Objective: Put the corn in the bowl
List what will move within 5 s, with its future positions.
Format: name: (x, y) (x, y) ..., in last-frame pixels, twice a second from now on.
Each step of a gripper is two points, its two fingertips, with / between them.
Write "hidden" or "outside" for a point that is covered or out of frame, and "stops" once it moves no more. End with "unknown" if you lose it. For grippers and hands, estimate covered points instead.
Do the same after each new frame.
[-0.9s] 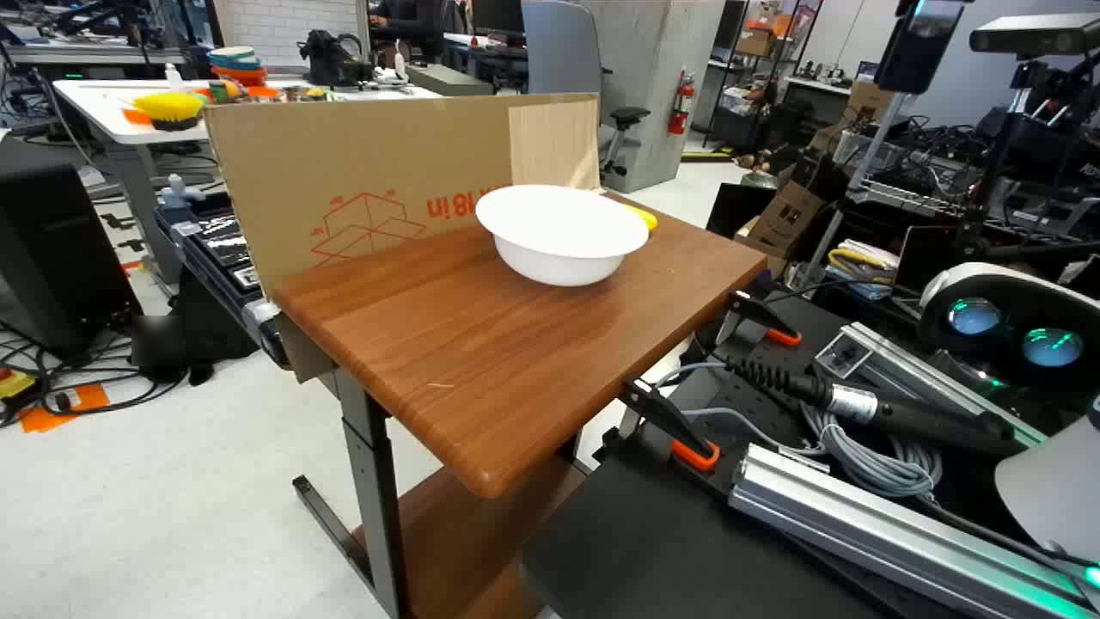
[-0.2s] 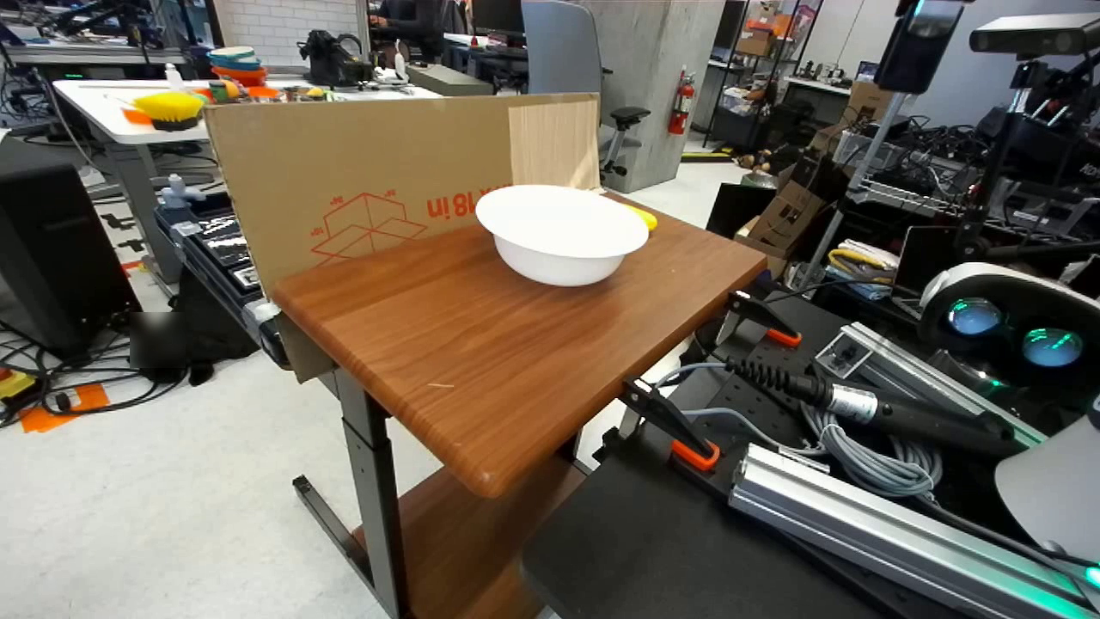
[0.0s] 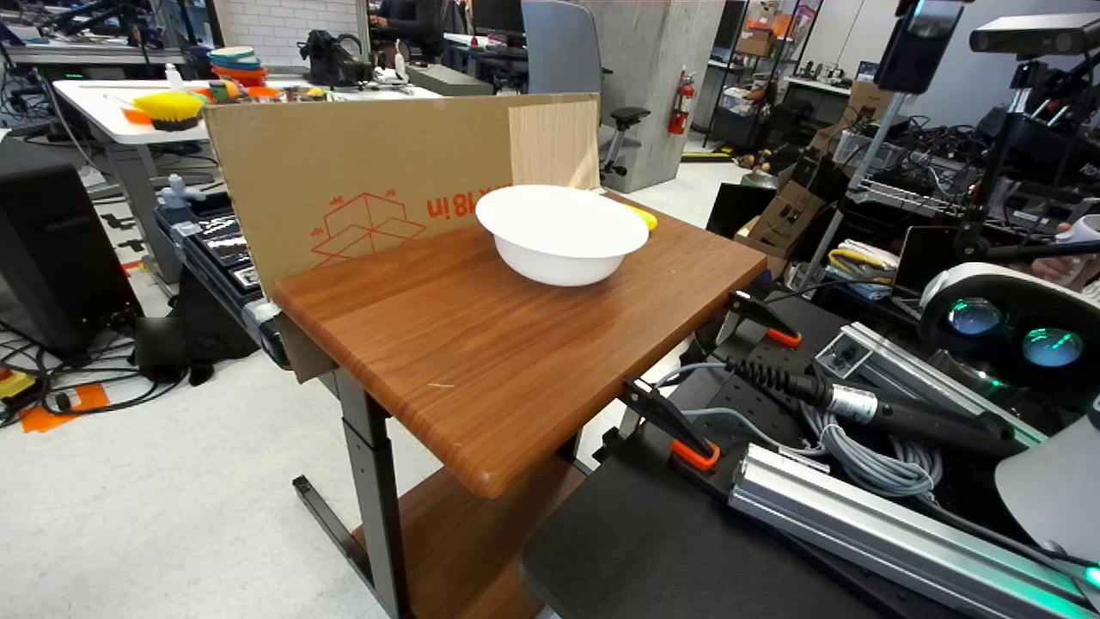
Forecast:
gripper: (890, 84)/(899, 91) (890, 84)/(899, 91) (885, 82)/(894, 90) (790, 60)/(757, 49) (756, 80)/(715, 63) (744, 92)/(712, 83) (734, 107)/(720, 115) (699, 135)/(670, 134) (671, 167)/(631, 166) (649, 191)/(608, 192) (649, 206)/(609, 212)

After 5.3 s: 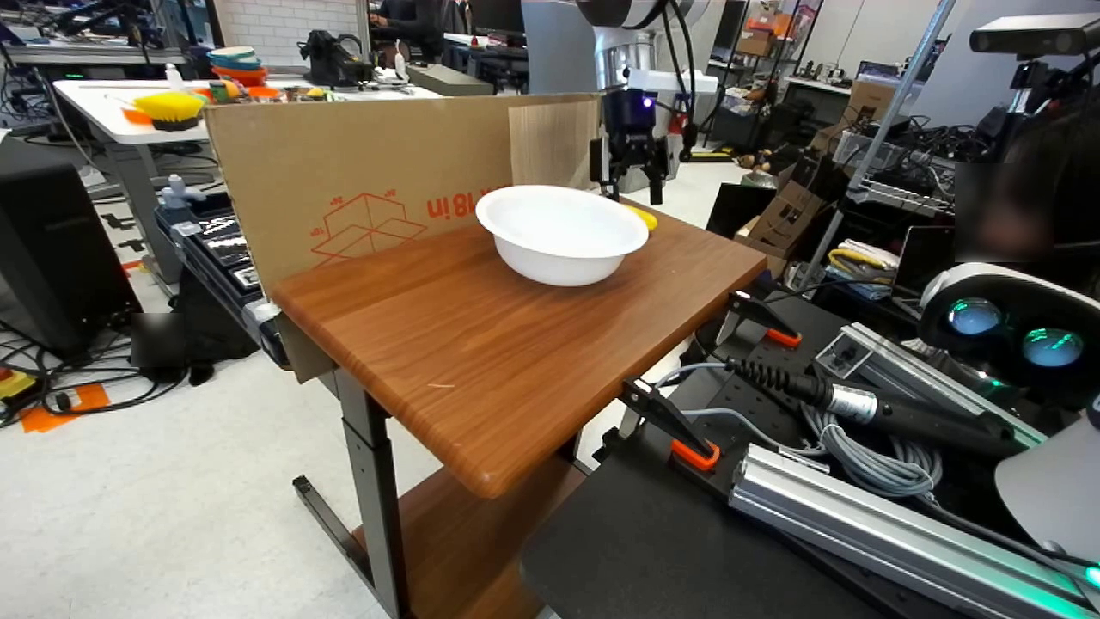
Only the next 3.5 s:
yellow toy corn: (634, 215) (634, 215) (634, 214) (619, 194) (594, 161) (569, 134) (551, 187) (562, 222)
gripper: (656, 203)/(617, 210) (666, 204)/(627, 213) (655, 219)/(620, 228) (638, 214)/(624, 218) (613, 178)/(599, 178) (570, 136)/(553, 135) (551, 194)/(532, 195) (569, 226)/(549, 227)

